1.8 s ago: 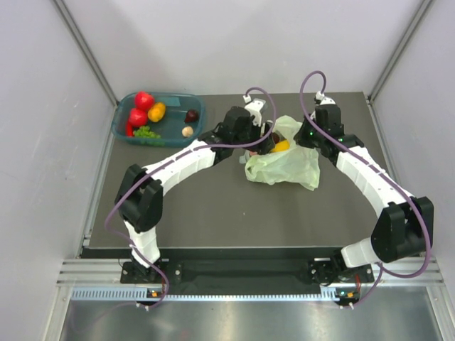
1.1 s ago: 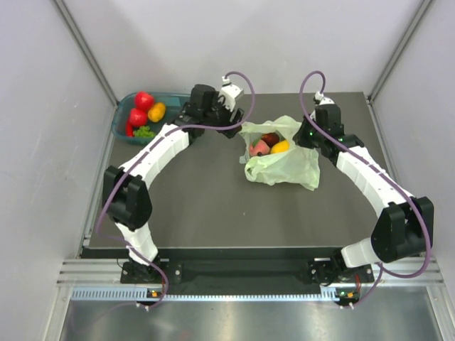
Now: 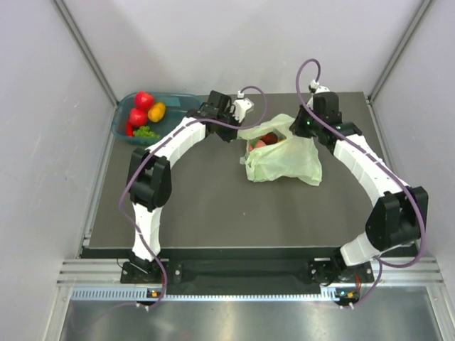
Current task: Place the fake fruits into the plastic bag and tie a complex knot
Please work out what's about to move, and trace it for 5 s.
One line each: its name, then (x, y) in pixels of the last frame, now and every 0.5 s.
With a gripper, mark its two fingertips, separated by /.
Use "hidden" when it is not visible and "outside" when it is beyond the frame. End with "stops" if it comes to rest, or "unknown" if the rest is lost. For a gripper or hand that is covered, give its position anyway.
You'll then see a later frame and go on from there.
light green plastic bag: (283, 151) (282, 144) (282, 147) (282, 147) (282, 147) (282, 147) (275, 147) (260, 136) (246, 149) (242, 149) (241, 149)
pink fake peach: (259, 148) (257, 155) (258, 157) (259, 157) (259, 158) (259, 158) (255, 161) hidden (230, 148) stops
dark red fake apple: (269, 139) (262, 141) (261, 143) (261, 144) (261, 144) (261, 144) (257, 147) hidden hidden hidden hidden
green fake fruit: hidden hidden hidden hidden (281, 174) (280, 174) (274, 172) hidden (261, 158) hidden hidden
robot's left gripper: (235, 138)/(235, 138) (238, 144)/(238, 144) (236, 150)/(236, 150) (234, 151)/(234, 151) (234, 149)/(234, 149) (234, 149)/(234, 149) (233, 144)/(233, 144) (199, 72)/(199, 72) (202, 106)/(202, 106) (203, 107)/(206, 105) (204, 115)/(206, 114)
robot's right gripper: (291, 128)/(291, 128) (282, 112)/(287, 112) (276, 125)/(291, 123) (272, 178)/(292, 180) (274, 191)/(295, 200) (286, 192)/(294, 196) (286, 177)/(286, 177) (324, 100)/(324, 100) (291, 136)/(291, 136) (278, 125)/(278, 125) (273, 128)/(278, 125)

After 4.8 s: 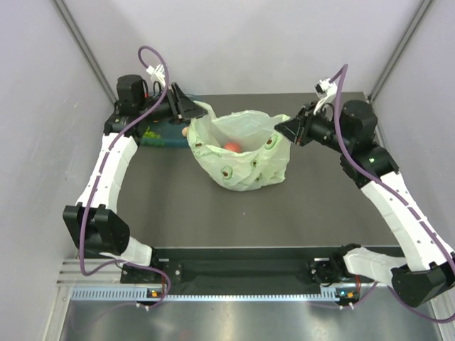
light green plastic bag: (241, 148) (242, 150) (242, 151) (242, 151) (242, 152) (237, 141) (231, 129) (232, 122) (235, 136) (239, 145) (242, 148)
robot's left gripper: (203, 114)/(207, 111) (205, 115)/(206, 114) (206, 115)/(207, 114) (206, 115)/(207, 114) (206, 115)/(207, 114) (206, 116)/(207, 115) (206, 112)/(207, 112) (194, 62)/(195, 61) (200, 84)/(201, 83) (200, 93)/(201, 92) (200, 103)/(202, 102)
robot's right gripper: (276, 125)/(278, 124) (269, 127)/(276, 123) (264, 123)/(274, 121) (267, 124)/(284, 125) (259, 124)/(279, 129) (254, 112)/(273, 115) (244, 108)/(256, 107) (280, 73)/(288, 68) (267, 91)/(273, 88) (265, 103)/(272, 99) (262, 121)/(274, 114)

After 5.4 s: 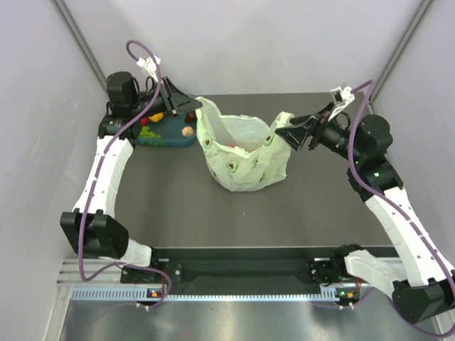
robot's left gripper: (200, 104)/(201, 103) (199, 104)/(201, 103) (199, 104)/(201, 103) (199, 104)/(201, 103) (199, 107)/(201, 106) (205, 109)/(207, 109) (219, 110)/(221, 110) (216, 114)/(216, 114) stops
robot's right gripper: (277, 128)/(290, 119) (288, 130)/(290, 130) (289, 133)/(289, 133) (273, 131)/(274, 131) (253, 129)/(254, 129) (234, 123)/(235, 121) (224, 126)/(230, 113) (221, 119)/(226, 108) (218, 124)/(225, 110) (233, 125)/(236, 120) (231, 119)/(231, 119)

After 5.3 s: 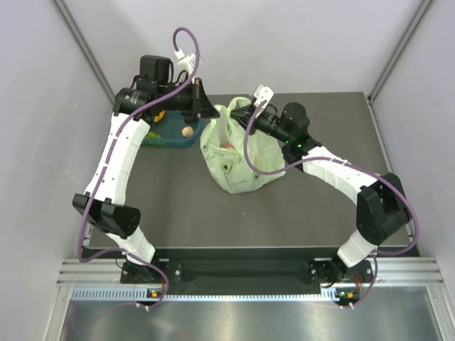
robot's left gripper: (219, 115)/(219, 115) (220, 114)/(220, 114) (218, 112)/(218, 112) (221, 114)/(221, 114) (224, 117)/(224, 117) (213, 118)/(219, 117) (206, 117)/(208, 117) (221, 124)/(223, 126) (225, 127)/(227, 130) (231, 127)/(235, 136) (236, 125)/(243, 136)
robot's right gripper: (229, 112)/(229, 112) (221, 114)/(221, 112) (216, 114)/(220, 108) (215, 118)/(222, 104) (212, 118)/(216, 109) (215, 112)/(215, 112) (218, 114)/(218, 114) (219, 118)/(219, 118) (221, 114)/(221, 114) stops

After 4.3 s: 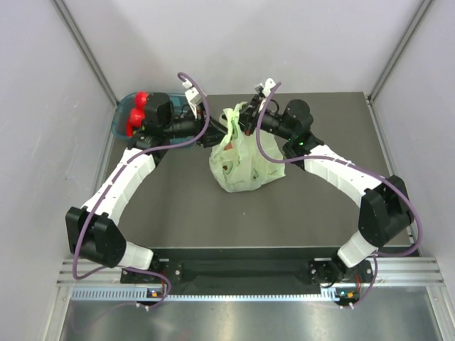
robot's left gripper: (228, 130)/(232, 136) (235, 125)/(241, 137) (241, 123)/(247, 132) (245, 126)/(245, 126) (229, 123)/(229, 123) (212, 131)/(212, 131) (205, 129)/(205, 129) (219, 120)/(219, 120) (221, 114)/(221, 114) (222, 113)/(222, 113) (226, 123)/(226, 123)
robot's right gripper: (223, 114)/(223, 114) (223, 113)/(223, 113) (225, 109)/(225, 109) (231, 111)/(231, 111) (245, 127)/(245, 127) (257, 135)/(257, 135) (261, 135)/(261, 135) (252, 136)/(258, 132) (243, 135)/(251, 126) (246, 134)/(246, 134) (247, 138)/(247, 138)

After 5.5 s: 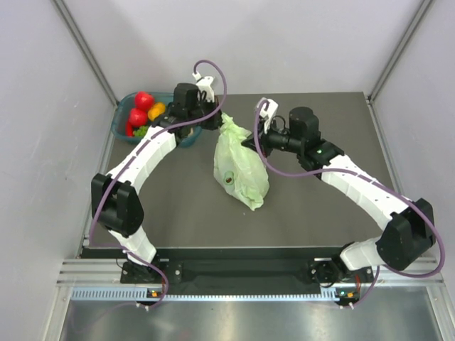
light green plastic bag: (240, 163) (234, 179) (235, 176) (215, 157) (227, 158) (231, 162) (233, 164) (235, 163) (239, 162) (241, 164) (241, 165)
robot's left gripper: (226, 121)/(226, 121) (225, 140)/(225, 140) (215, 131)/(215, 131) (200, 112)/(200, 112) (203, 131)/(203, 131) (197, 134)/(200, 133) (196, 131)/(207, 131) (214, 129)/(214, 129) stops
robot's right gripper: (241, 143)/(241, 143) (214, 177)/(214, 177) (227, 164)/(227, 164) (229, 135)/(229, 135) (238, 124)/(238, 124) (243, 142)/(243, 142) (242, 135)/(242, 135) (243, 136)/(243, 136) (258, 130)/(258, 130) (264, 131)/(264, 131) (268, 138)/(268, 138)

